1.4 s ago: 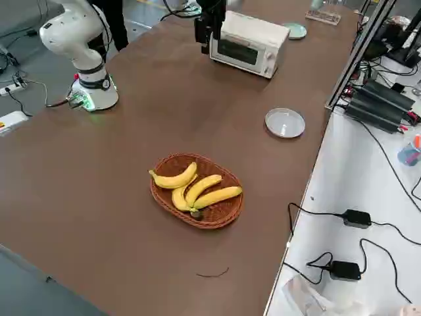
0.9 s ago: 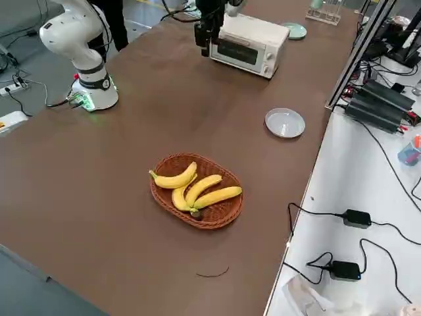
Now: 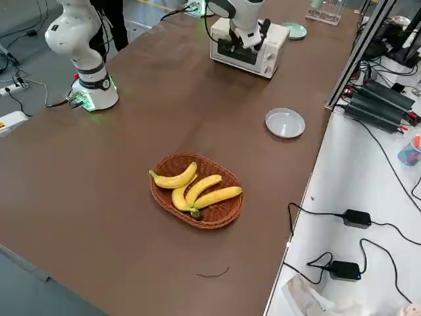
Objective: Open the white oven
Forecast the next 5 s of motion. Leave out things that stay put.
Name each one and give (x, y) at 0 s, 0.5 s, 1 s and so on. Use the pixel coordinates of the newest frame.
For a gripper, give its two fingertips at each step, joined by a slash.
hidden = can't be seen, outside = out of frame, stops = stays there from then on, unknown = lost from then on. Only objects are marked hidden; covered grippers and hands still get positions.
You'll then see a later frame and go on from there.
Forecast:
left gripper: (233, 50)/(256, 51) (235, 48)/(256, 48) (238, 45)/(257, 45) (237, 45)/(254, 45) (235, 44)/(253, 44) (234, 43)/(251, 44) (234, 43)/(251, 43) (234, 43)/(251, 43) (234, 44)/(251, 44) (233, 45)/(250, 45) (232, 48)/(250, 47)
right gripper: outside outside (271, 10)/(273, 10) (266, 19)/(268, 20) (265, 20)/(267, 21) (263, 21)/(265, 22) stops

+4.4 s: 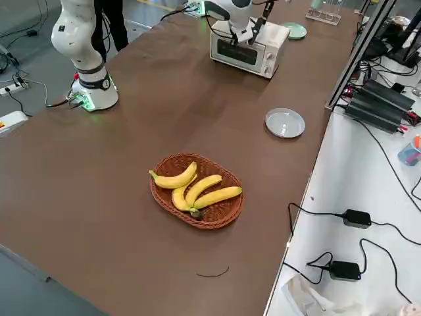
white oven door: (237, 51) (237, 52) (235, 55) (232, 59) (230, 64) (229, 69) (229, 74) stops
left gripper: (234, 44)/(251, 44) (232, 47)/(250, 47) (230, 54)/(247, 54) (226, 64)/(244, 63) (223, 73)/(241, 72) (219, 92)/(239, 88) (216, 107)/(236, 99) (215, 103)/(232, 91) (214, 100)/(228, 83) (207, 86)/(221, 69) (197, 66)/(213, 50)

